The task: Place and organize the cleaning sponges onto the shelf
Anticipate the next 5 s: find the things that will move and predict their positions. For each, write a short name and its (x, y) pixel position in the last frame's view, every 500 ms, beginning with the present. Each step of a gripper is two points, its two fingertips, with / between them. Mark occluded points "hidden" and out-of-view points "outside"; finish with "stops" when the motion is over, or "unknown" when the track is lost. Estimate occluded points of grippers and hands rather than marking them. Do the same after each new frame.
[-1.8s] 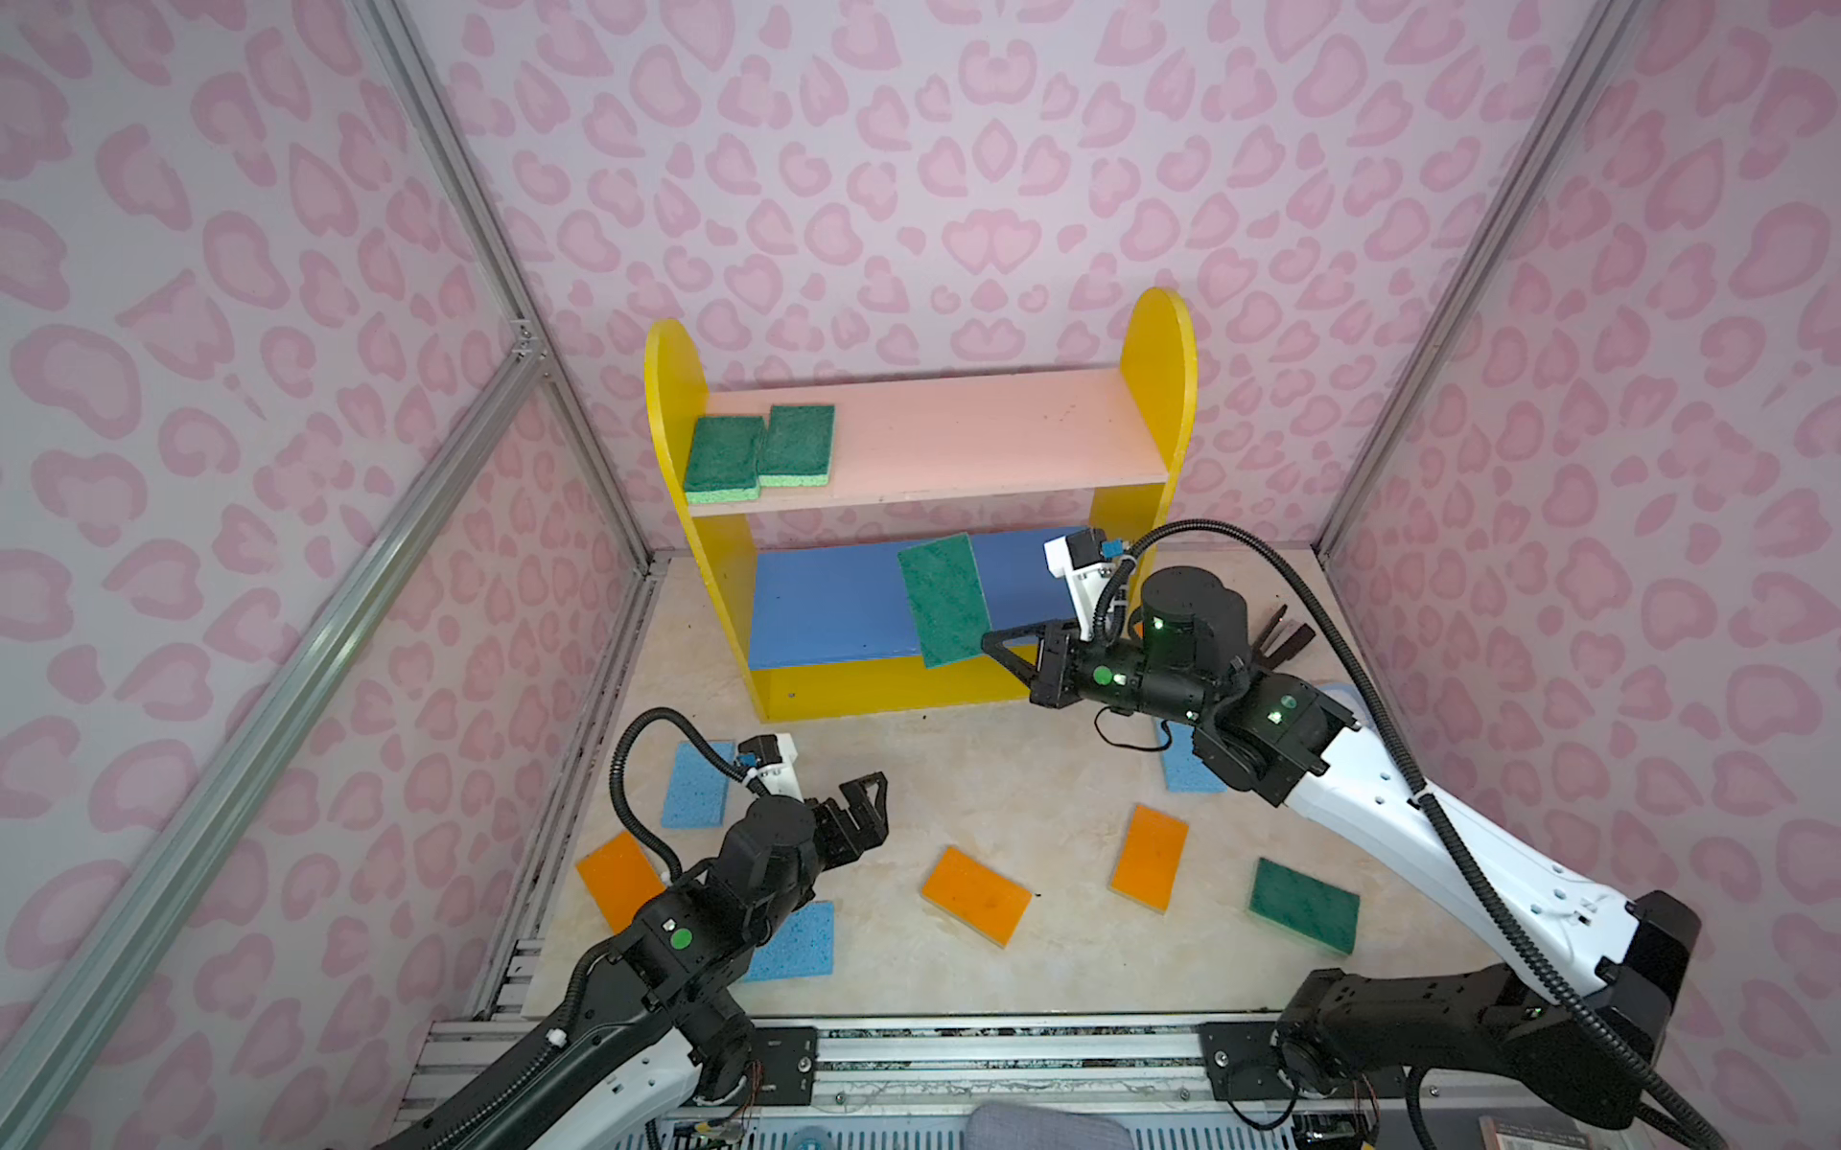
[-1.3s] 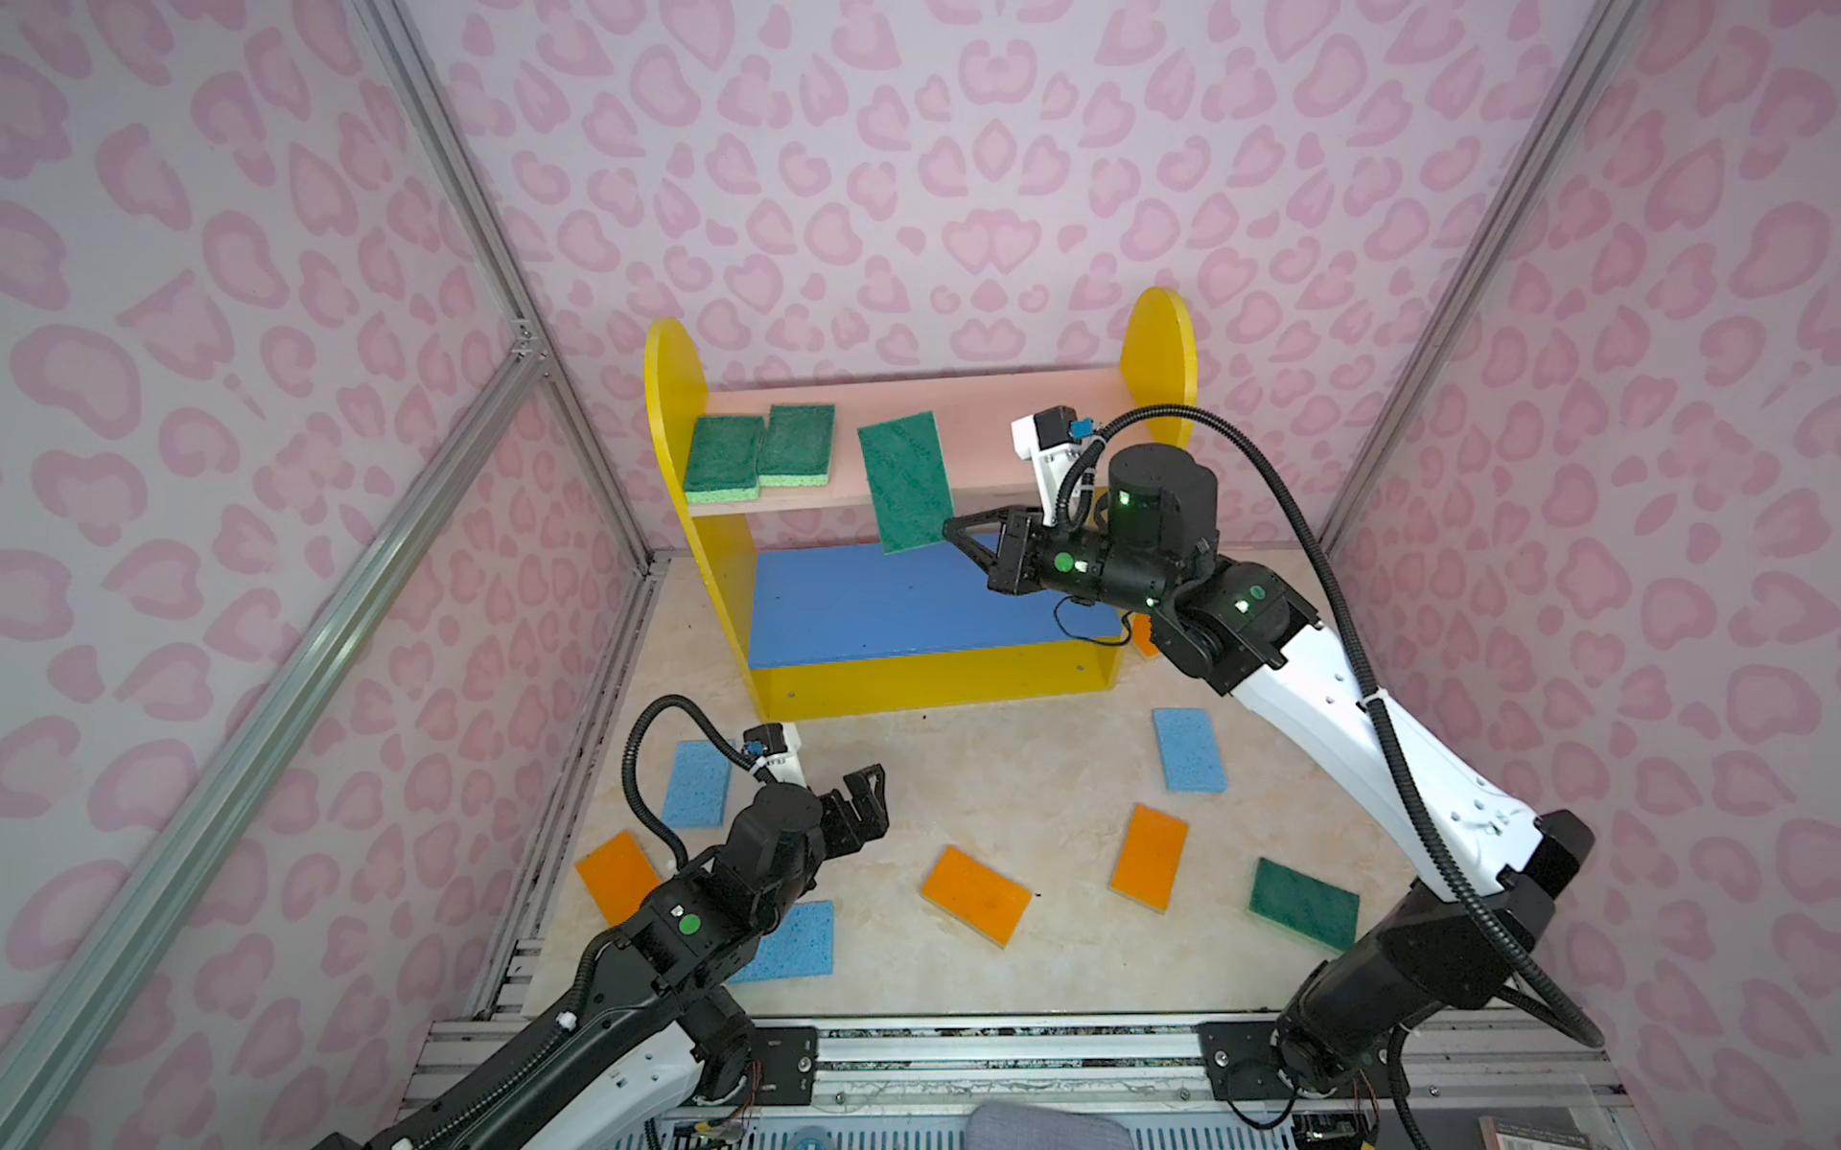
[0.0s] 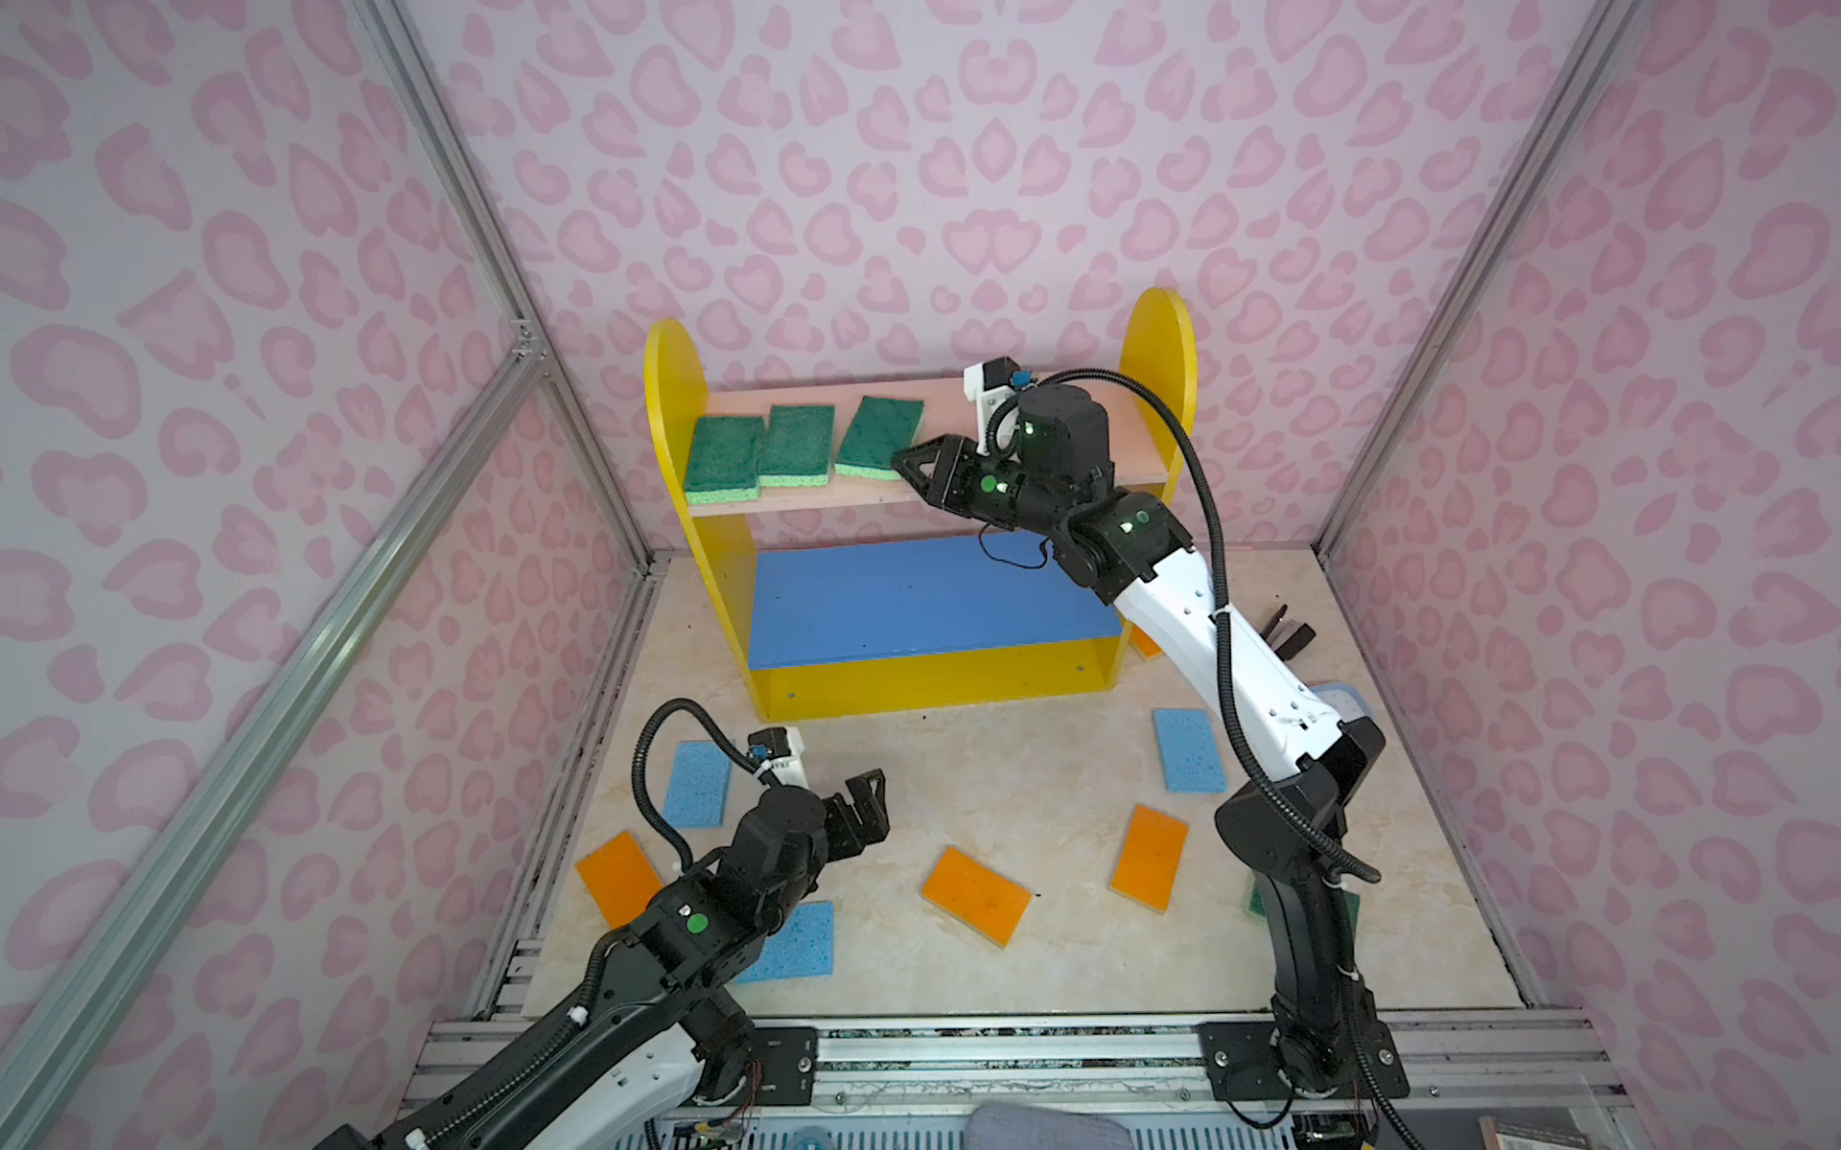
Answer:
robot's right gripper: (895, 457)/(907, 462) (884, 457)/(909, 463) (878, 461)/(915, 462) (878, 459)/(907, 458) (894, 457)/(902, 457) (884, 458)/(903, 457) (874, 455)/(893, 453) (898, 446)/(904, 446) (892, 448)/(901, 447) (884, 451)/(925, 445) (963, 463)/(1006, 453)

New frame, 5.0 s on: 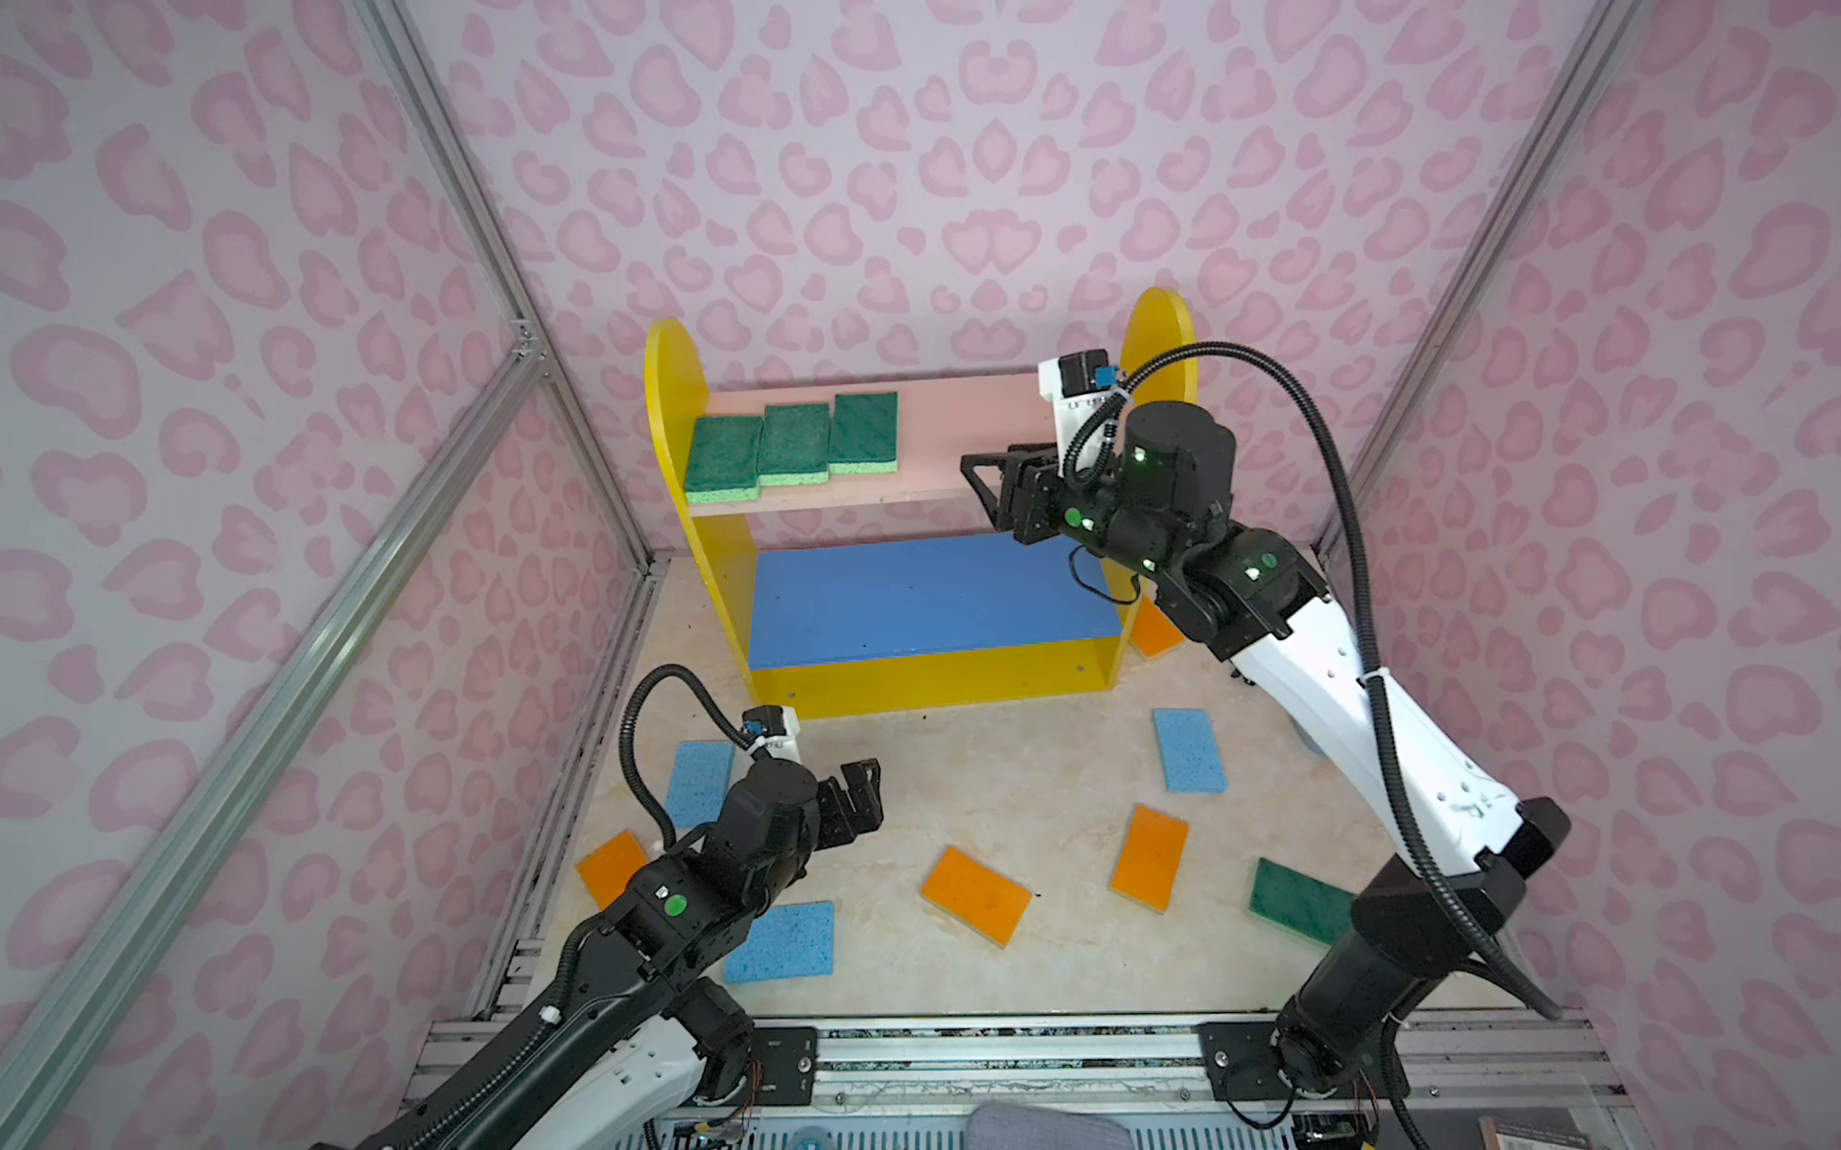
green sponge: (1303, 906) (1303, 906) (1304, 904) (1306, 901) (1309, 897) (1304, 906) (1306, 908) (1303, 900) (1285, 871) (1233, 833) (1063, 785)
robot's left gripper: (806, 782)/(878, 765) (879, 767)/(951, 759) (901, 778)/(970, 773) (920, 797)/(986, 791) (924, 795)/(988, 788) (922, 797)/(986, 788) (921, 798)/(985, 789) (918, 799)/(982, 790) (917, 799)/(980, 789) (906, 784)/(968, 772) (847, 801)/(908, 782)
robot's right gripper: (963, 463)/(1006, 453) (1152, 570)/(1194, 573) (1238, 743)/(1277, 766) (1258, 830)/(1299, 867) (1263, 834)/(1301, 874) (1260, 832)/(1283, 857) (1259, 821)/(1288, 852) (1243, 856)/(1270, 883) (1260, 876)/(1262, 878) (1209, 794)/(1210, 795) (999, 776)/(1010, 773)

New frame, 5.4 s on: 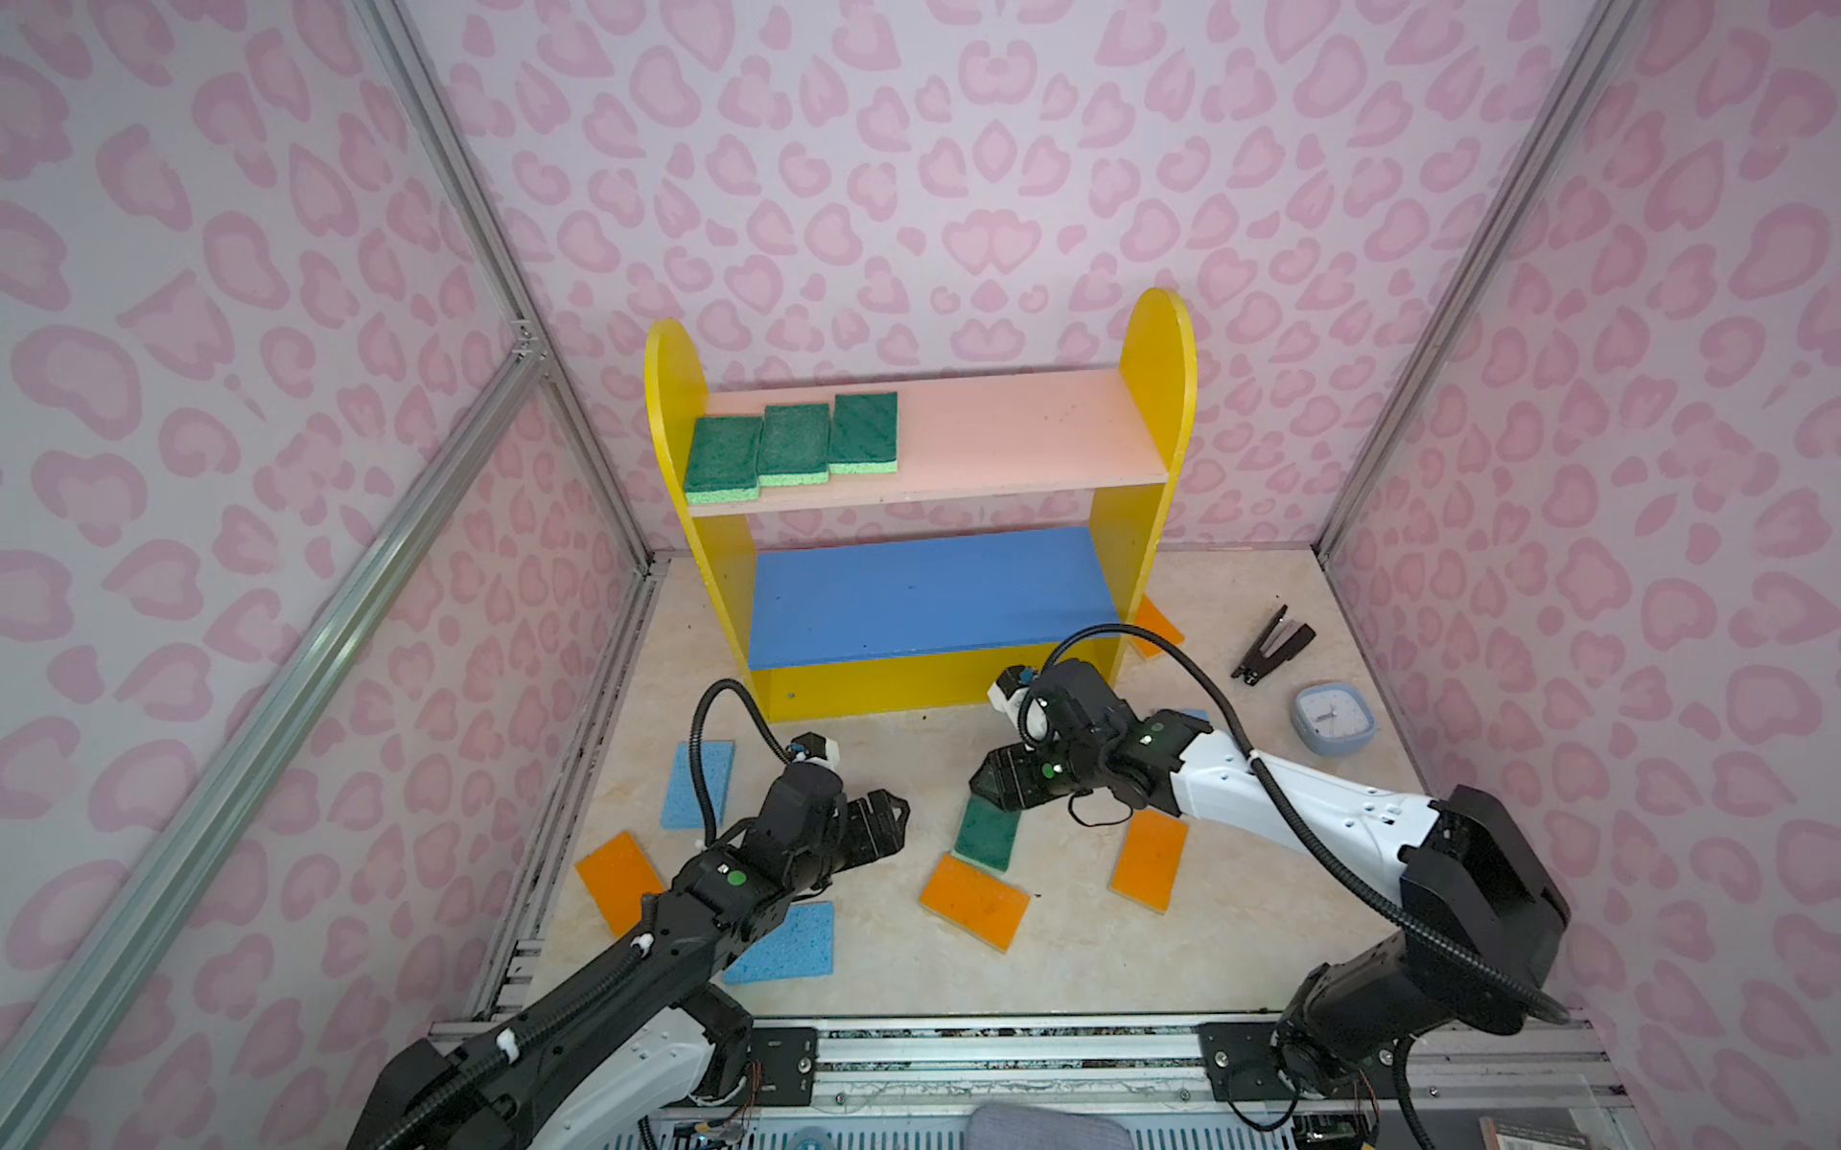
green sponge: (990, 831) (990, 817) (991, 819) (997, 819) (1004, 819) (1001, 819) (1002, 801) (977, 739) (969, 739) (964, 736) (1017, 680)
robot's left gripper: (853, 824)/(908, 807) (920, 833)/(967, 829) (954, 830)/(983, 828) (981, 813)/(983, 812) (956, 814)/(985, 812) (980, 823)/(999, 823) (982, 801)/(984, 801) (960, 749)/(963, 747) (952, 750)/(955, 749) (944, 750)/(961, 740) (912, 713)/(974, 695)
robot's right gripper: (974, 785)/(1008, 775) (1054, 781)/(1086, 781) (1063, 790)/(1094, 792) (1072, 786)/(1103, 788) (1071, 787)/(1105, 789) (1070, 789)/(1104, 791) (1075, 795)/(1108, 798) (1015, 810)/(1040, 814) (992, 778)/(1010, 783) (994, 773)/(996, 773) (1050, 723)/(1051, 723)

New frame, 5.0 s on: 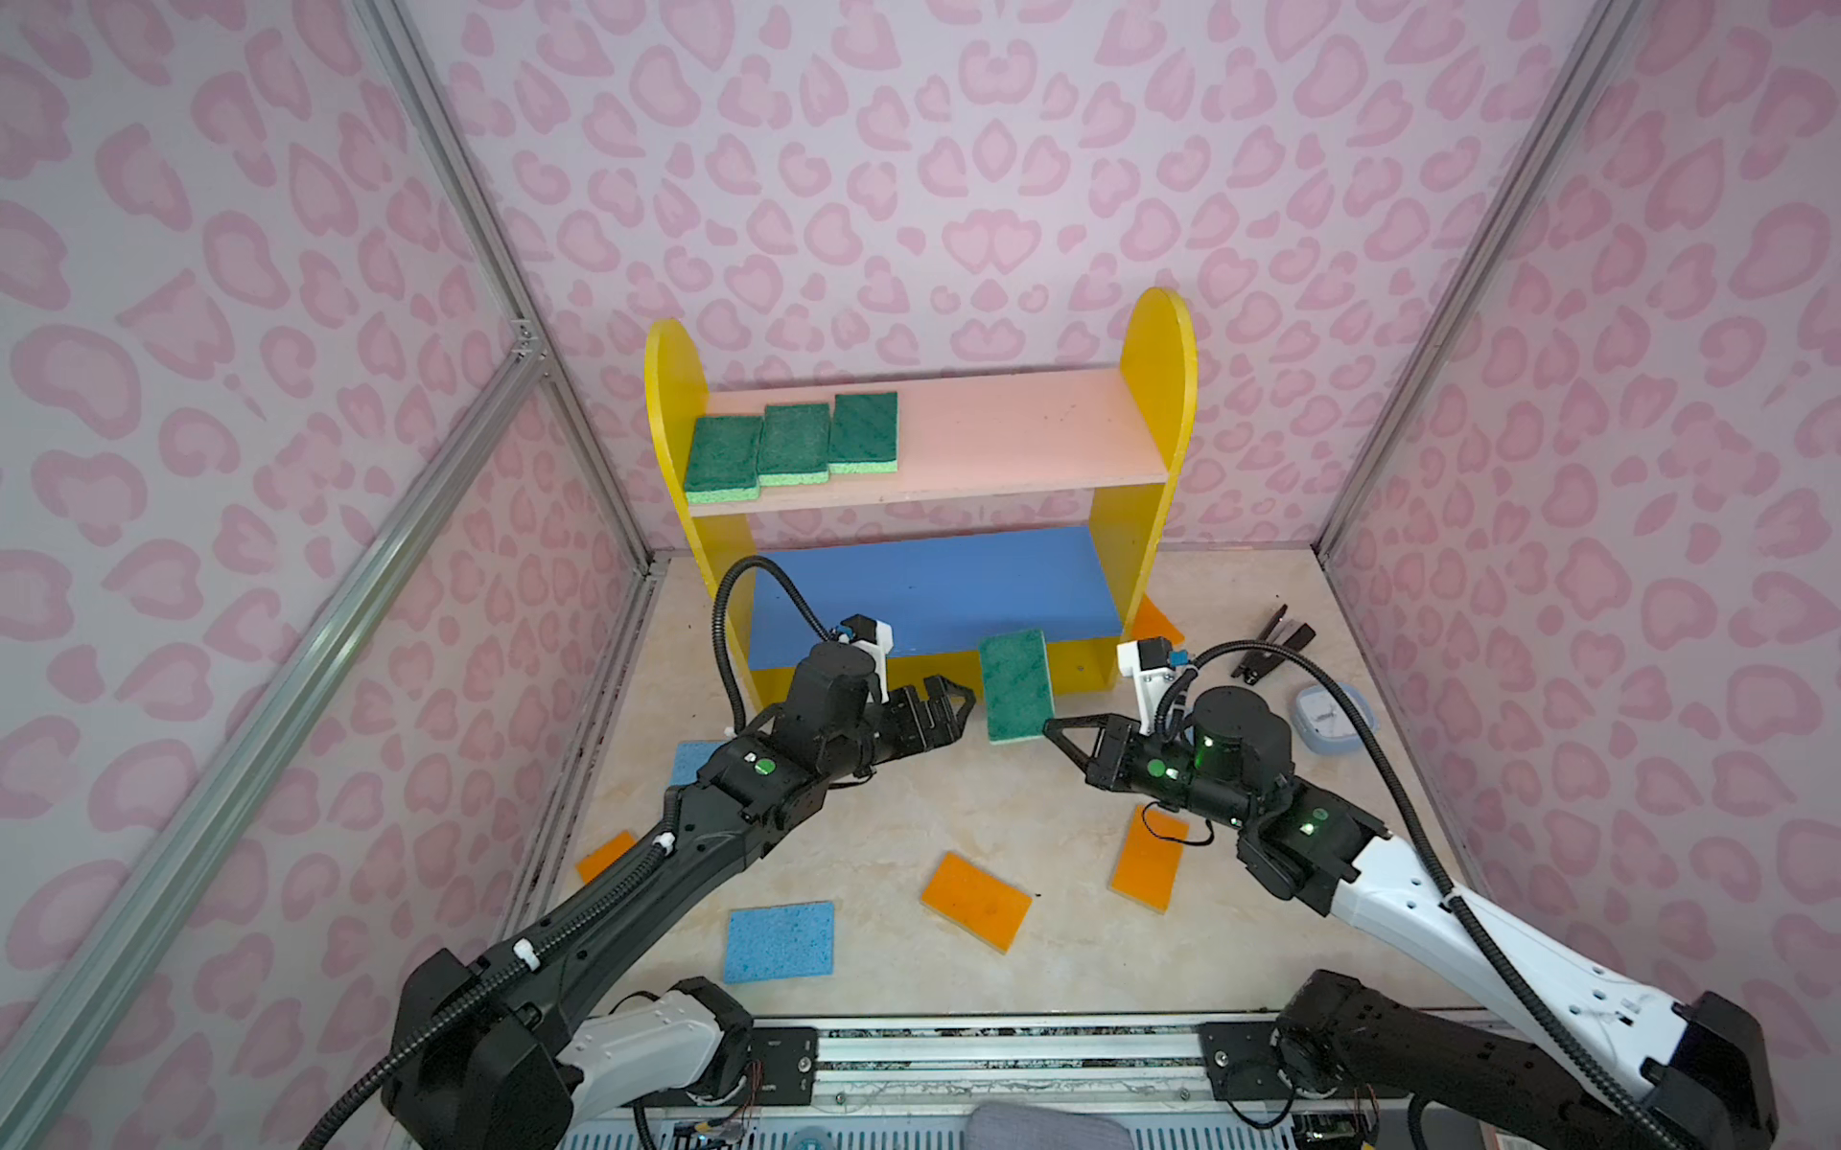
green sponge: (1015, 687) (1044, 586) (990, 465) (941, 417) (930, 419) stops
robot's left gripper: (913, 716)/(974, 698) (887, 720)/(953, 707) (858, 752)/(925, 739) (851, 764)/(919, 750) (842, 773)/(910, 760) (839, 773)/(908, 759) (839, 773)/(908, 759) (839, 772)/(907, 759) (829, 774)/(899, 761) (860, 823)/(905, 820) (900, 869)/(938, 871)
robot's right gripper: (1046, 727)/(1046, 727) (1077, 632)/(1078, 632) (1027, 511)/(1028, 511) (976, 451)/(976, 451) (956, 445)/(964, 450) (960, 450)/(963, 452) (964, 443)/(967, 444) (950, 444)/(982, 451) (974, 454)/(1013, 456) (990, 533)/(1028, 525) (1065, 702)/(1098, 697)

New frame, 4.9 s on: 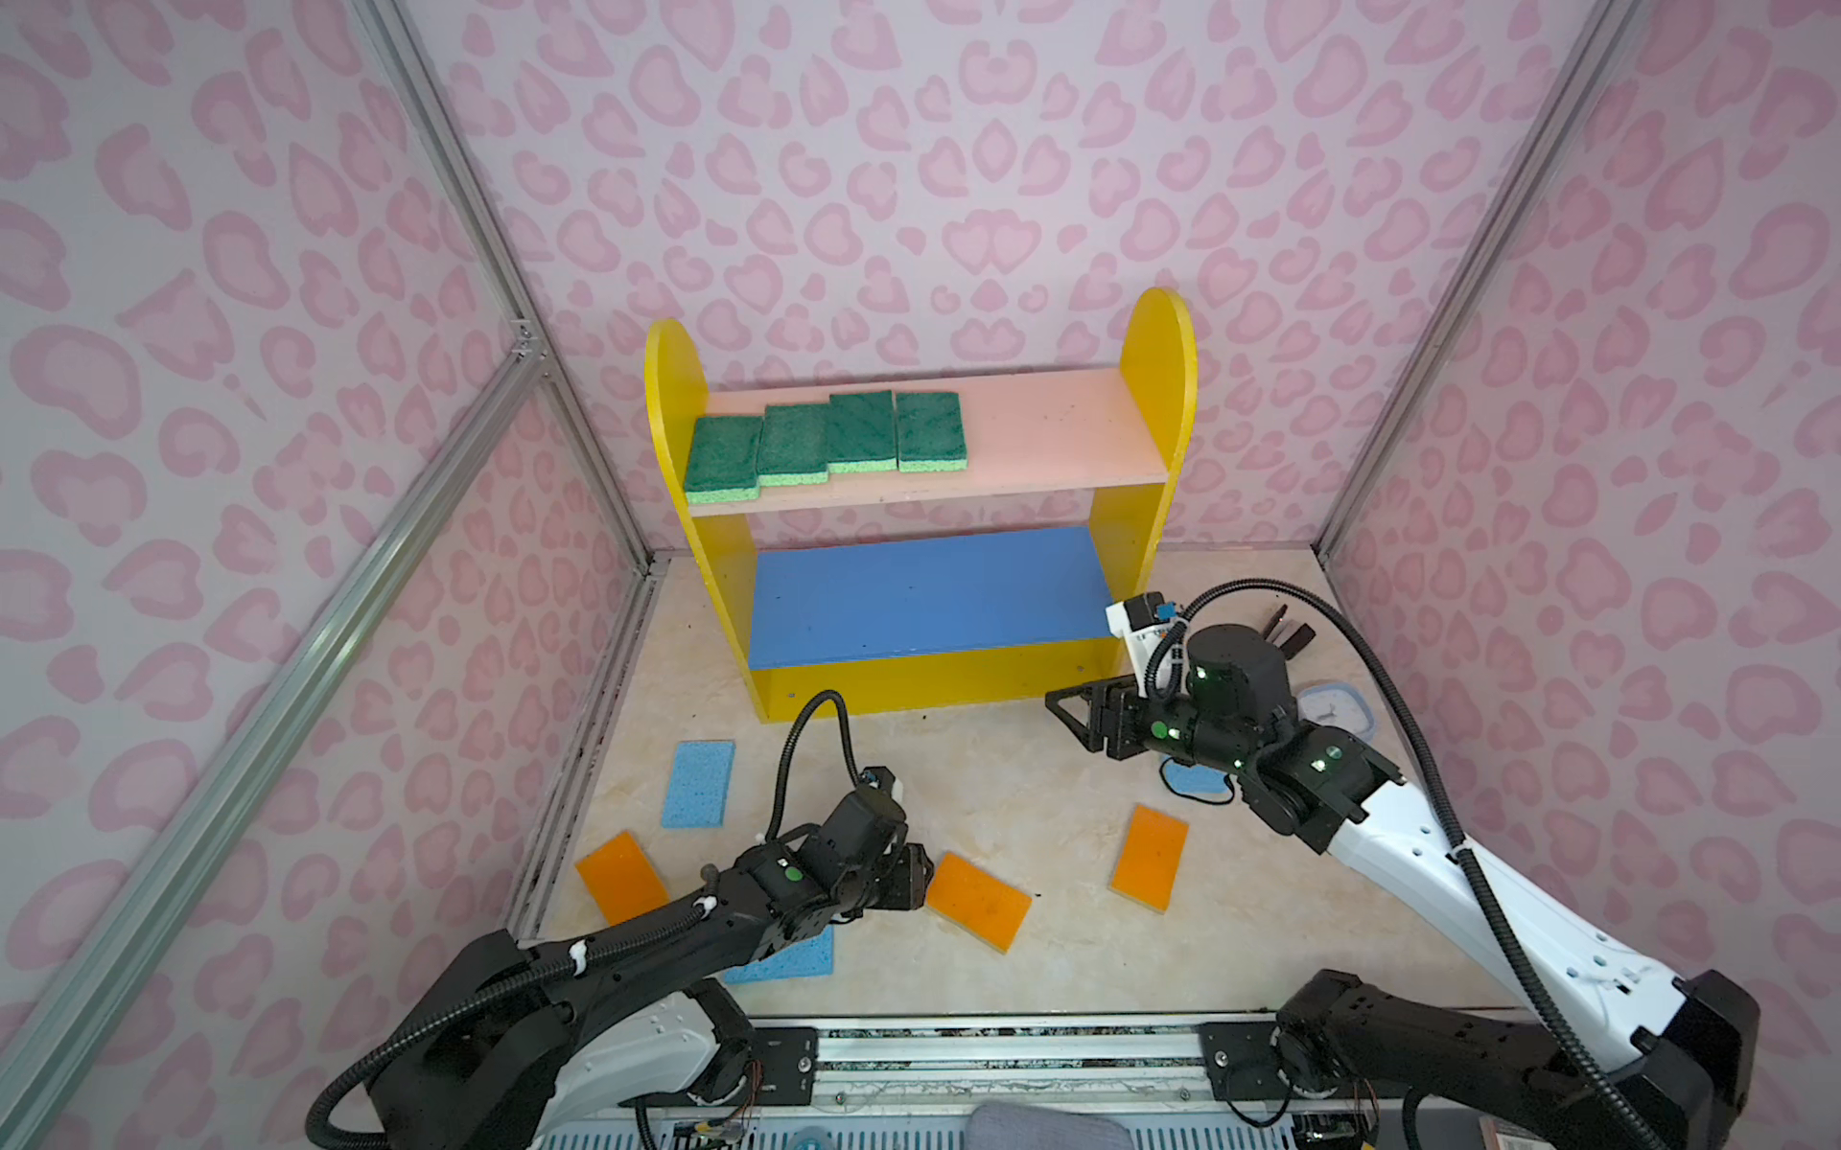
orange sponge: (975, 900) (972, 860) (969, 820) (968, 781) (974, 746) (974, 726) (973, 709) (961, 678) (909, 625) (858, 608) (818, 612)
robot's left gripper: (895, 868)/(933, 869) (942, 878)/(966, 881) (958, 850)/(961, 851) (926, 773)/(929, 773) (936, 739)/(939, 739) (942, 726)/(944, 726) (917, 721)/(956, 718) (822, 756)/(885, 733) (781, 811)/(840, 772) (768, 833)/(824, 792) (757, 862)/(811, 819)
robot's right gripper: (1049, 696)/(1082, 689) (1098, 729)/(1128, 731) (1091, 752)/(1123, 754) (1052, 747)/(1078, 747) (1031, 724)/(1048, 725) (1021, 715)/(1029, 717) (1022, 714)/(1022, 714) (1008, 678)/(1009, 679) (953, 634)/(953, 634) (888, 618)/(889, 619) (836, 618)/(837, 619)

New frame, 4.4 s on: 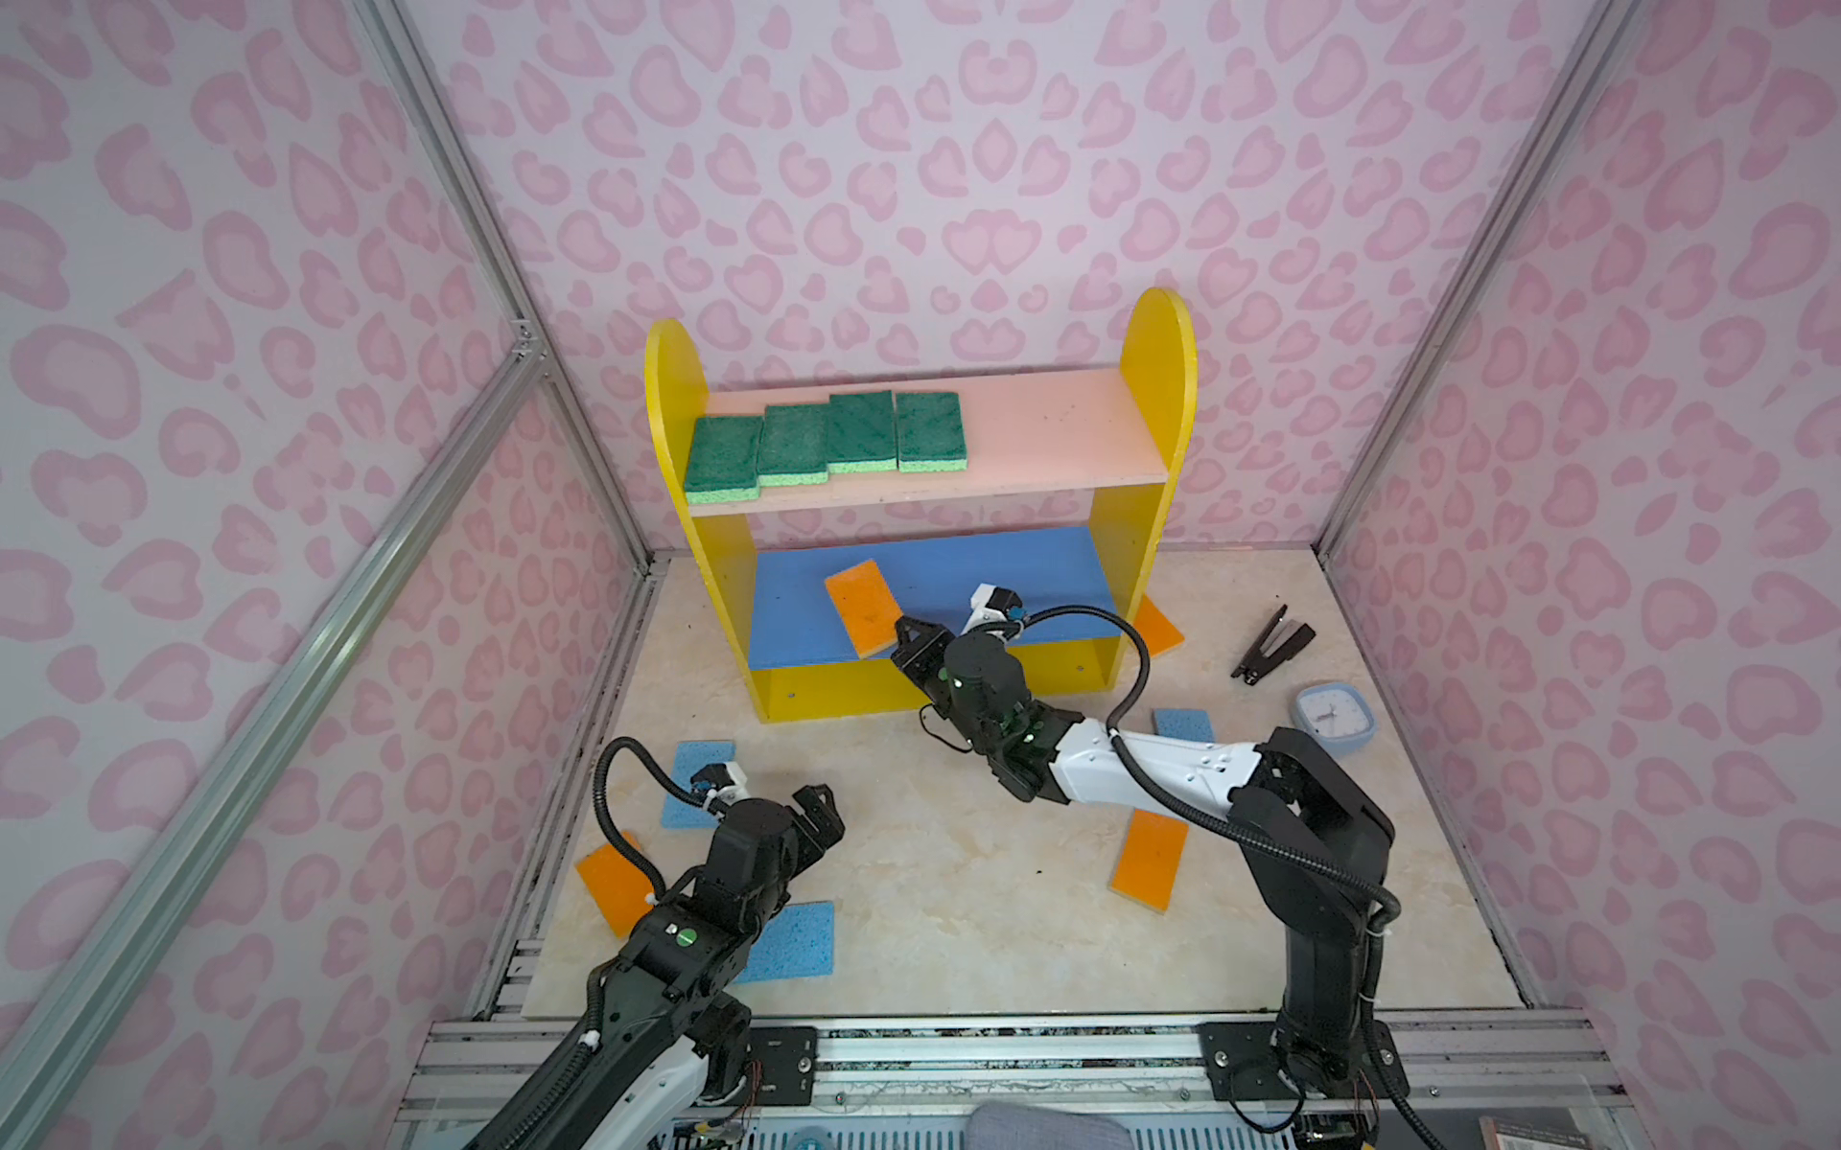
orange sponge: (866, 607) (826, 611) (787, 616) stops
robot's left gripper: (771, 831)/(827, 790) (758, 861)/(813, 818) (752, 866)/(806, 822) (750, 865)/(804, 821) (749, 865)/(803, 821) (747, 866)/(801, 821) (738, 858)/(796, 813) (734, 849)/(793, 804) (730, 848)/(789, 803) (726, 845)/(787, 801) (762, 825)/(832, 796)
robot's right gripper: (902, 619)/(903, 620) (846, 619)/(846, 619) (801, 631)/(806, 636) (778, 636)/(792, 647) (780, 640)/(795, 650) (790, 633)/(796, 636) (781, 629)/(807, 642) (784, 637)/(805, 644) (769, 634)/(808, 644) (779, 643)/(818, 648) (848, 671)/(888, 669)

